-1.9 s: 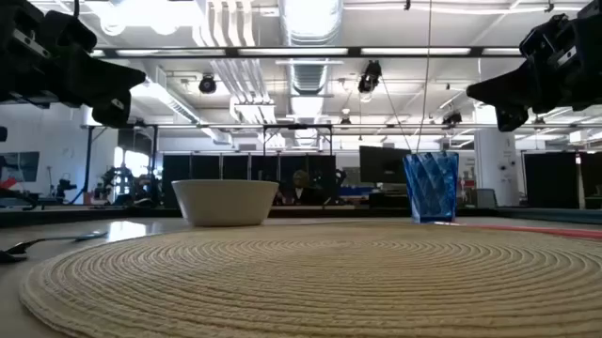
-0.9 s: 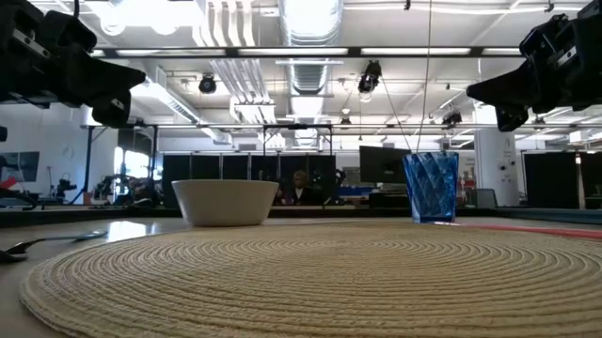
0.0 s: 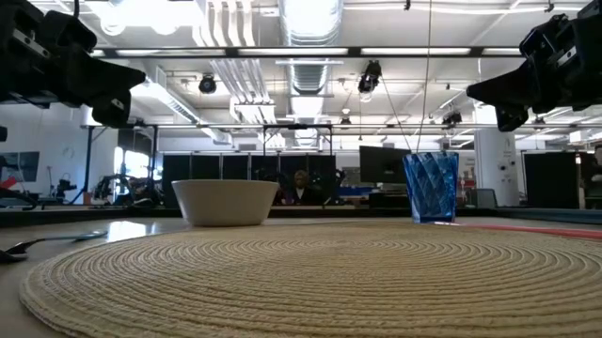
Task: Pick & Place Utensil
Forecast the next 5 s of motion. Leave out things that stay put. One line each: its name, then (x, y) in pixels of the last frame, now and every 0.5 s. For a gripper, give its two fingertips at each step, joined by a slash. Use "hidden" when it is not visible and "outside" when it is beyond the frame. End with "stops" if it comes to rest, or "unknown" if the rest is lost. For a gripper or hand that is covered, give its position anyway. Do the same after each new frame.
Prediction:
robot's left gripper: (139, 89)/(139, 89) (139, 89)/(139, 89) (140, 90)/(140, 90) (140, 89)/(140, 89) (141, 87)/(141, 87) (155, 93)/(151, 86) (157, 77)/(160, 66) (168, 84)/(175, 76) (165, 95)/(175, 90) (178, 103)/(188, 98) (183, 129)/(194, 125)

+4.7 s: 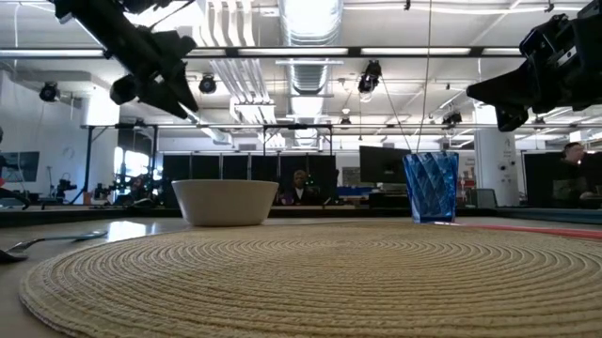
white bowl: (225, 202) (225, 202) (225, 202) (225, 202) (225, 202) (224, 202) (226, 198) (247, 157) (268, 101) (277, 50) (318, 54)
robot's left gripper: (181, 114)/(192, 108) (182, 137)/(194, 134) (182, 158)/(194, 155) (178, 175)/(190, 174) (181, 185)/(193, 184) (180, 195)/(191, 195) (192, 188)/(192, 188) (220, 148)/(220, 148) (249, 98)/(249, 97) (257, 73)/(257, 72) (290, 94)/(290, 94)

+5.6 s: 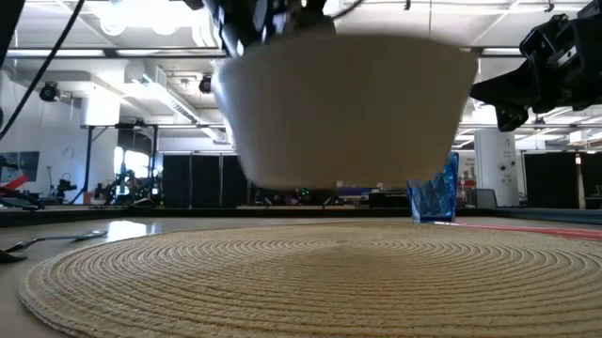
white bowl: (345, 111) (359, 157) (359, 173) (358, 190) stops
robot's left gripper: (309, 134)/(309, 134) (312, 158)/(312, 158) (315, 169)/(315, 169) (315, 170)/(317, 168) (312, 171)/(322, 160) (296, 122)/(305, 105) (291, 32)/(294, 14) (274, 42)/(276, 25) (261, 26)/(261, 8) stops
robot's right gripper: (467, 92)/(467, 92) (467, 93)/(467, 93) (467, 93)/(467, 93) (467, 93)/(467, 93) (467, 93)/(467, 93) (467, 93)/(467, 93) (467, 93)/(467, 93) (466, 91)/(466, 91) (469, 46)/(469, 46) outside outside

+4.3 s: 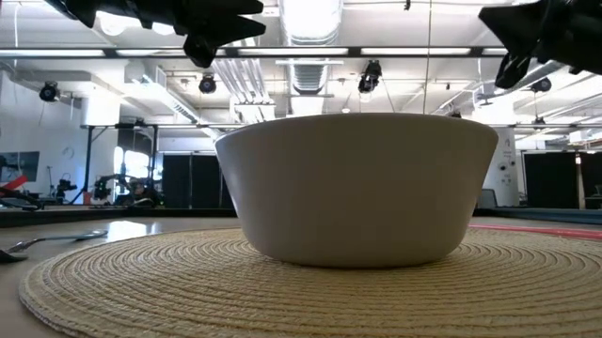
robot's left gripper: (261, 28)/(261, 10) (262, 26)/(262, 8) (262, 27)/(261, 9) (262, 27)/(261, 9) (262, 27)/(261, 9) (262, 27)/(261, 9) (262, 27)/(261, 9) (262, 27)/(261, 9) (262, 27)/(261, 9) (262, 27)/(261, 10) (258, 43)/(260, 28)
robot's right gripper: (480, 12)/(480, 12) outside (437, 24)/(437, 24) (424, 36)/(424, 36) (424, 71)/(426, 72) (422, 97)/(426, 100) (418, 129)/(423, 132) (419, 149)/(423, 151) (421, 161)/(423, 160) (425, 153)/(425, 153) (441, 124)/(441, 124)

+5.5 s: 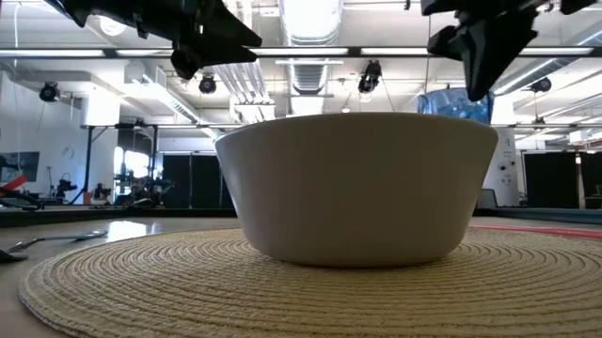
blue translucent cup: (453, 140) (439, 146) (441, 156) (442, 169) (437, 173) stops
robot's left gripper: (252, 55)/(258, 43) (251, 57)/(258, 44) (251, 57)/(257, 45) (251, 57)/(257, 45) (251, 57)/(258, 45) (249, 63)/(256, 50) (249, 63)/(256, 50) (249, 63)/(256, 50) (249, 62)/(255, 49) (237, 51)/(245, 38) (171, 77)/(185, 63)
robot's right gripper: (475, 100)/(475, 100) (465, 101)/(465, 101) (474, 107)/(474, 107) (474, 122)/(474, 122) (469, 124)/(469, 124) (472, 127)/(472, 127) (481, 127)/(475, 128) (491, 122)/(465, 126) (492, 76)/(461, 87) (502, 29)/(476, 44) (463, 14)/(454, 22)

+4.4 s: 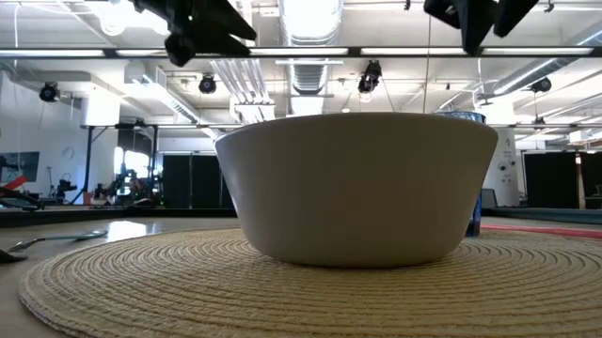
metal spoon: (43, 244) (43, 244) (43, 244) (43, 244) (43, 244) (43, 244) (43, 244) (43, 244) (43, 244) (42, 236) (41, 223)
robot's left gripper: (245, 51)/(252, 38) (183, 70)/(196, 57) (137, 100)/(158, 87) (83, 116)/(115, 109) (60, 144)/(93, 143) (55, 152)/(91, 152) (39, 169)/(82, 170) (28, 202)/(72, 205) (13, 237)/(59, 239) (11, 247)/(33, 249) (15, 245)/(16, 245)
robot's right gripper: (499, 36)/(472, 50) (465, 18)/(455, 26) (456, 18)/(452, 22) (465, 59)/(461, 57) (460, 61)/(458, 58) (462, 67)/(460, 65) (465, 74)/(462, 70) stops

